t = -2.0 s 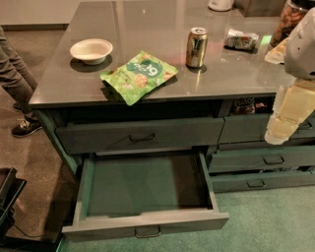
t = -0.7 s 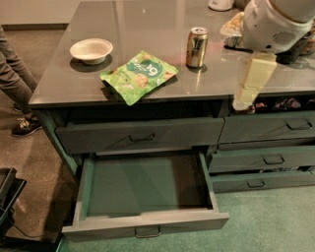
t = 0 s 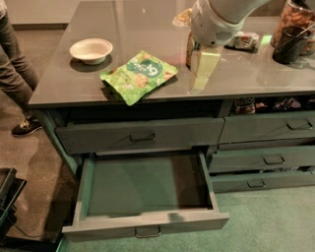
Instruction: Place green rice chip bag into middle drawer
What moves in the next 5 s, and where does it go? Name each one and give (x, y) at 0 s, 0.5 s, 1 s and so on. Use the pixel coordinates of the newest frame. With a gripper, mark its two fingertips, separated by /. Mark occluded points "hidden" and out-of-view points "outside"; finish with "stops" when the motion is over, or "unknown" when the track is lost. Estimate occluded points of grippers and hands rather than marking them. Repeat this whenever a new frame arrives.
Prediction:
robot gripper: (174, 22)/(196, 91) (157, 24)/(179, 91) (143, 23)/(168, 88) (130, 24)/(157, 86) (123, 31)/(151, 85) (123, 44)/(148, 92) (121, 61)/(139, 95) (121, 65)/(136, 91) (122, 67)/(134, 88) (122, 70)/(133, 88) (122, 75)/(131, 92)

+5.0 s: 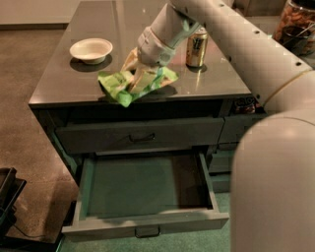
green rice chip bag: (136, 82) (139, 91) (148, 107) (148, 113) (153, 135) (154, 157) (155, 179) (156, 178) (157, 176) stops
robot gripper: (122, 75)/(131, 92) (123, 81)/(132, 102) (131, 96)/(138, 117) (131, 102)/(138, 123) (137, 122)/(142, 145) (139, 145)/(142, 169) (141, 169)/(142, 192) (143, 170)/(145, 191) (146, 170)/(147, 190) (148, 170)/(149, 189) (147, 169)/(149, 186)

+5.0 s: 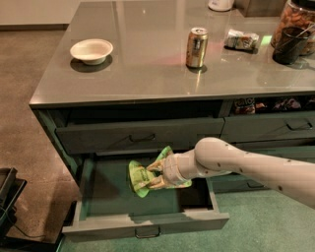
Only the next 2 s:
green rice chip bag: (157, 174) (157, 179) (158, 184) stops
robot gripper: (147, 169)/(149, 186) (149, 173)/(150, 189) (151, 178)/(150, 192) stops

